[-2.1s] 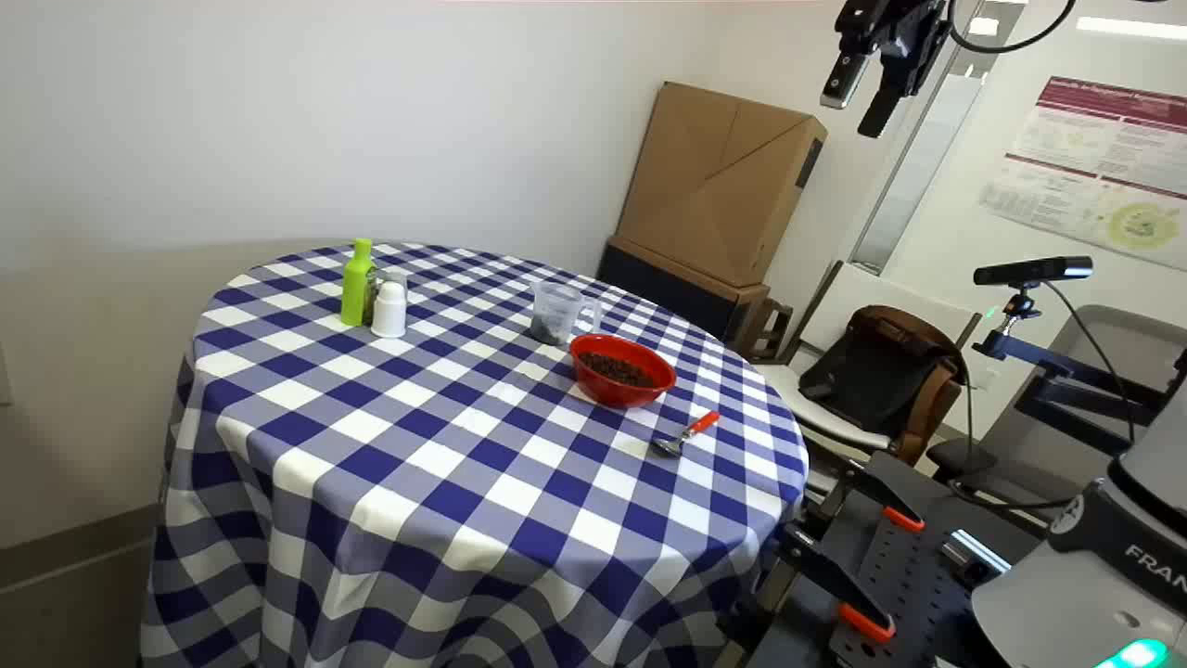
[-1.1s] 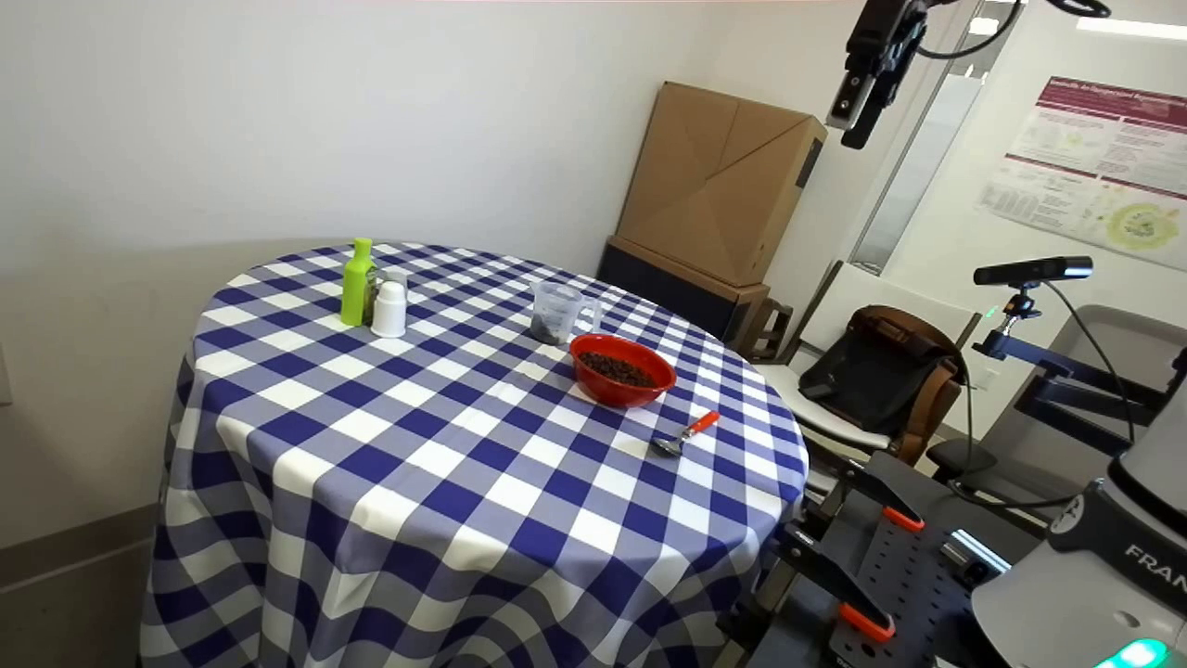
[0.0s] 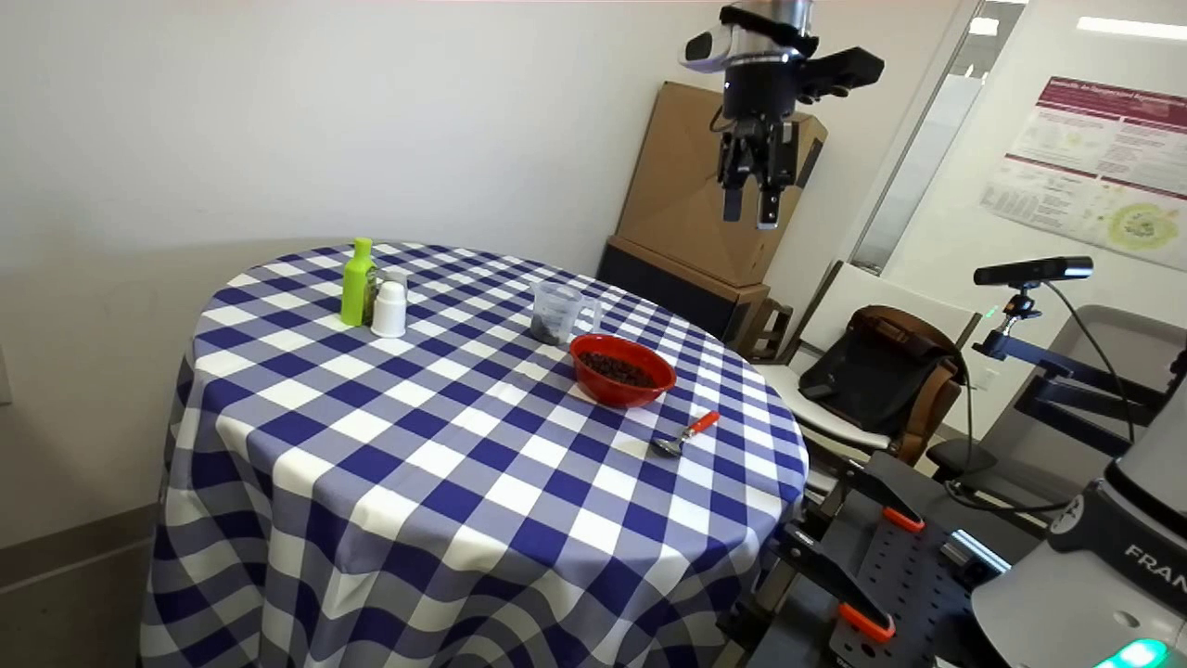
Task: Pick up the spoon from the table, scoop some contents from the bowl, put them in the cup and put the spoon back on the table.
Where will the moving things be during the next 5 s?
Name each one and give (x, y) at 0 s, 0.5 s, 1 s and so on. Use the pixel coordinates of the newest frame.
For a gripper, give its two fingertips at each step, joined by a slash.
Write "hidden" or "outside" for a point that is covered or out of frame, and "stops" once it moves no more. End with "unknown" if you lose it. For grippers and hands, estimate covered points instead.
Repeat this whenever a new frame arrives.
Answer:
gripper: (731, 220)/(763, 229) (735, 234)/(772, 253) (745, 262)/(774, 281) (747, 286)/(772, 305) (732, 305)/(759, 325) (719, 328)/(752, 344) (701, 349)/(736, 367) (693, 366)/(729, 385) (692, 383)/(729, 404) (695, 398)/(732, 419) (705, 412)/(726, 423)

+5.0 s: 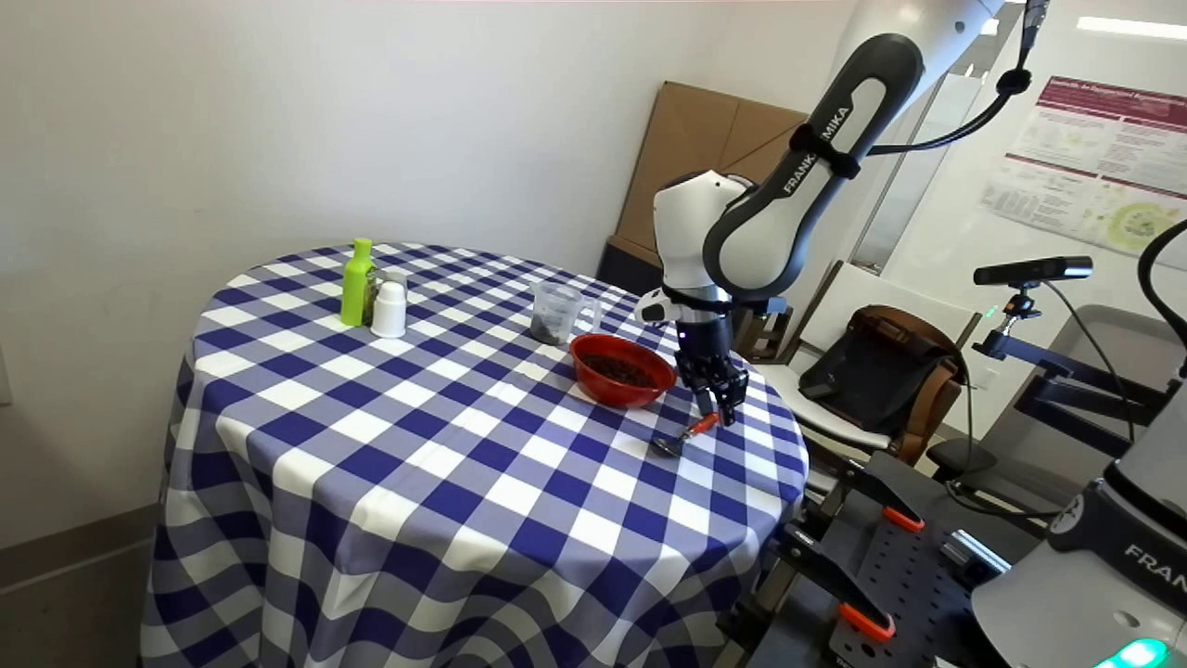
metal spoon with red handle: (684, 434) (677, 430) (669, 425) (667, 423) (665, 420) (664, 416) (663, 396) (661, 376) (660, 353) (654, 315) (642, 301)
gripper: (705, 412)/(726, 423) (711, 415)/(719, 420) (709, 415)/(722, 422) (702, 407)/(734, 425) (705, 410)/(723, 422) (708, 412)/(716, 417) (703, 409)/(711, 414) (701, 380)/(710, 384) (702, 350)/(711, 353) (687, 297)/(696, 301) (674, 267)/(683, 272)

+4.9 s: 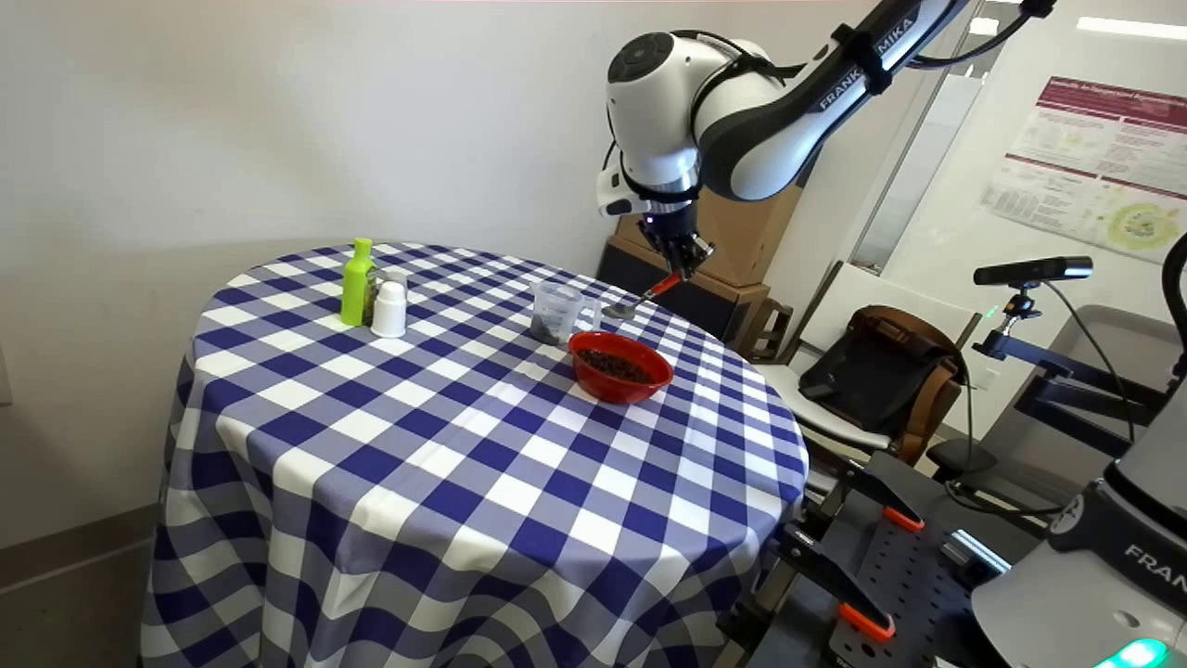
metal spoon with red handle: (642, 299) (640, 317) (635, 338) (626, 343) (625, 345) (635, 350) (646, 355) (657, 360) (660, 363) (656, 363) (648, 358)
gripper: (675, 269)/(684, 273) (671, 272)/(680, 278) (674, 300)/(681, 307) (669, 310)/(676, 318) (669, 311)/(675, 319) (677, 320)/(684, 328) (685, 320)/(692, 328) (701, 325)/(708, 334) (707, 329)/(714, 338) stops

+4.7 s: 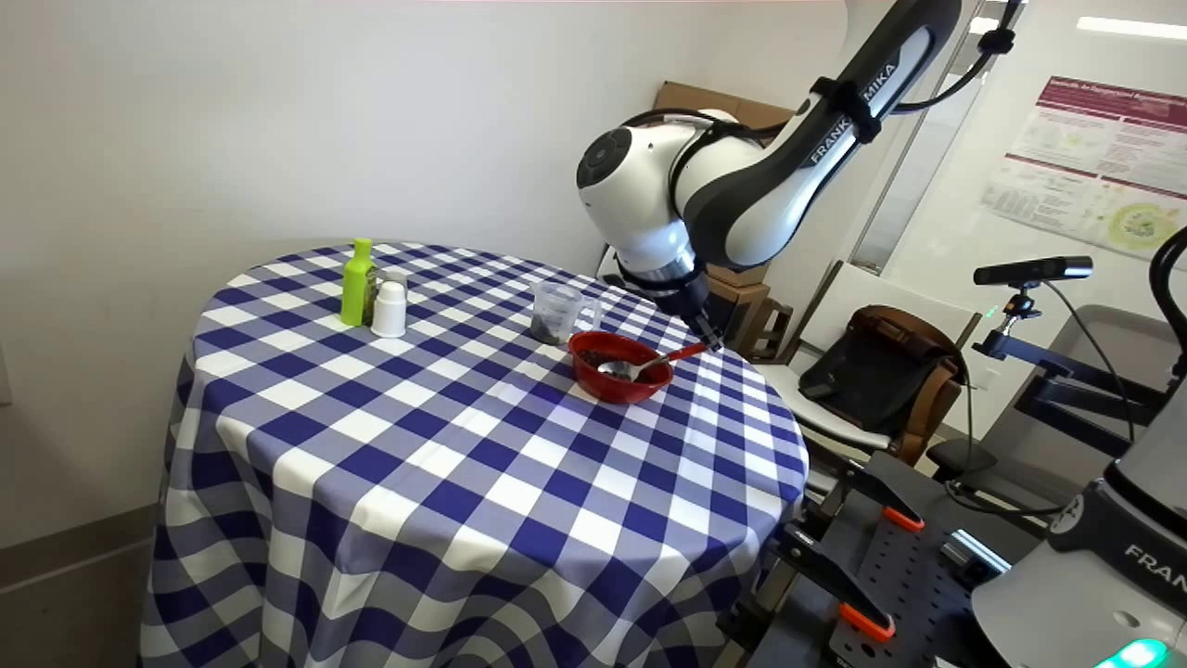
metal spoon with red handle: (651, 362) (646, 355) (637, 345) (620, 323) (603, 298) (590, 281) (585, 278) (581, 278) (578, 278) (583, 277) (597, 274)
gripper: (706, 336)/(712, 345) (708, 334)/(712, 342) (703, 330)/(704, 337) (684, 314)/(684, 320) (663, 293)/(661, 298) (648, 280)/(645, 286) (646, 279)/(643, 285) (637, 273)/(636, 280) (633, 264)/(633, 271) (636, 258)/(638, 266) (645, 248)/(646, 257)

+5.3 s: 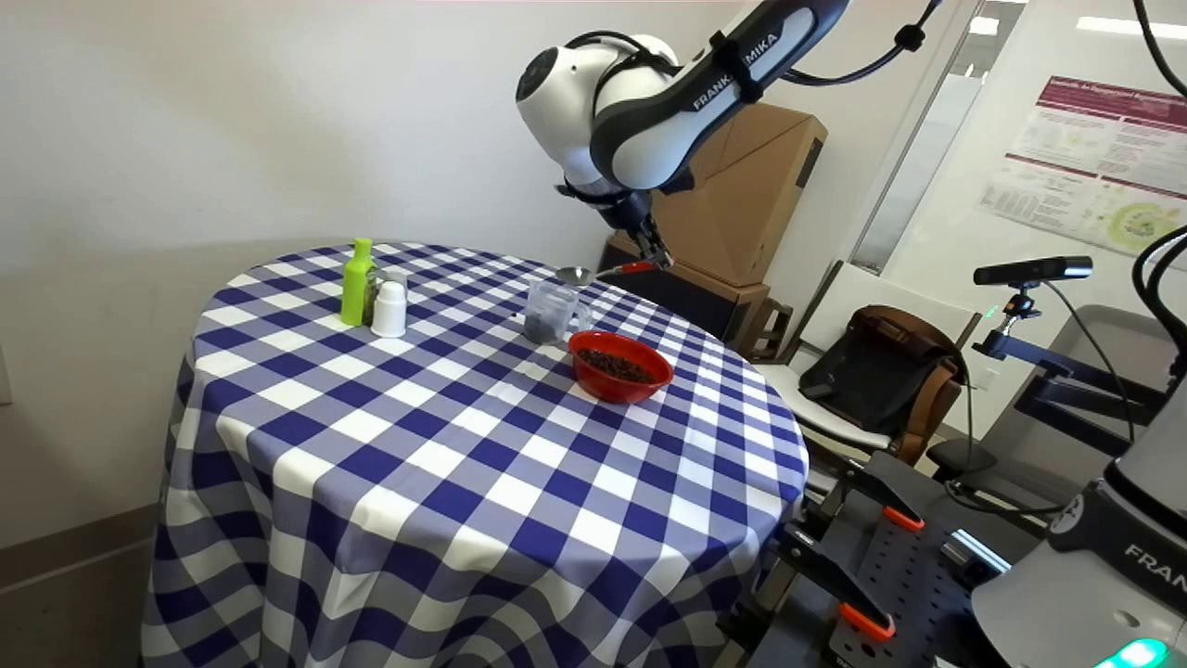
metal spoon with red handle: (605, 273) (637, 246) (670, 295) (692, 347) (671, 323) (653, 222) (658, 206) (676, 251) (726, 328) (731, 374) (699, 392)
gripper: (664, 254)/(667, 262) (698, 239)/(697, 245) (728, 298)/(725, 301) (754, 351)/(750, 354) (734, 341)/(732, 344) (702, 224)/(699, 224) (711, 222)/(713, 222) (731, 267)/(739, 267) (780, 325)/(792, 326) (755, 349)/(767, 353) (732, 363)/(742, 370)

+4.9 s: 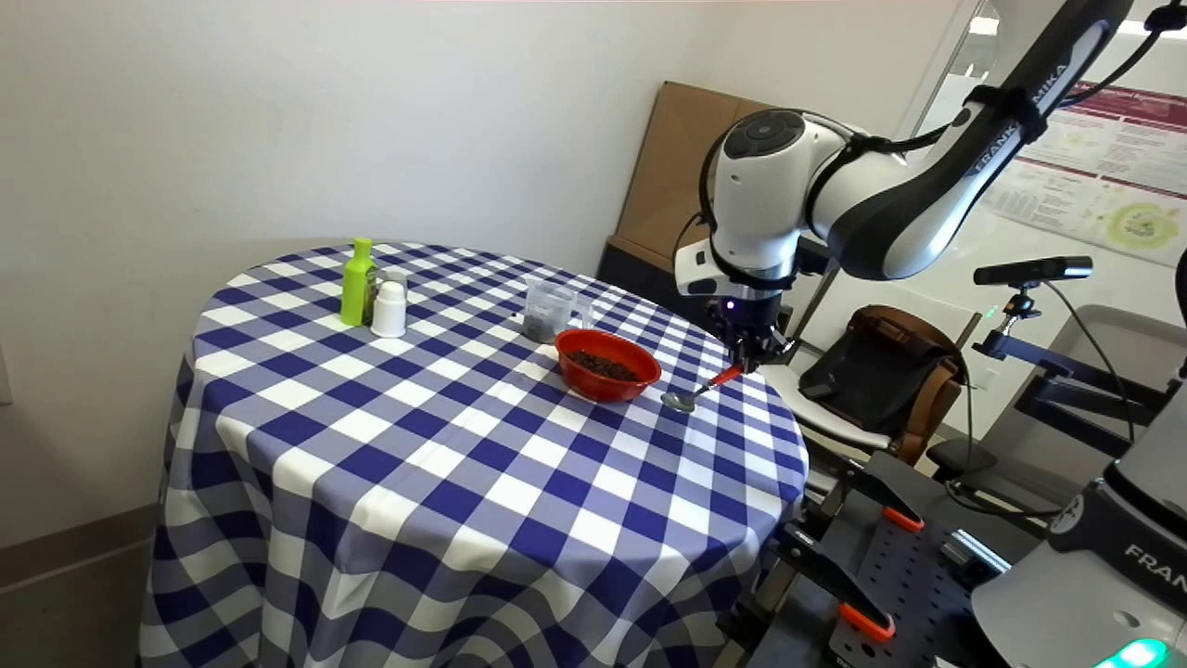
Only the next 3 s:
metal spoon with red handle: (701, 390) (690, 409) (683, 428) stops
gripper: (733, 361)/(743, 367) (729, 383)/(738, 390) (724, 403)/(733, 411) (708, 405)/(724, 420) (713, 388)/(747, 418) (719, 276)/(731, 295) (701, 208)/(689, 211)

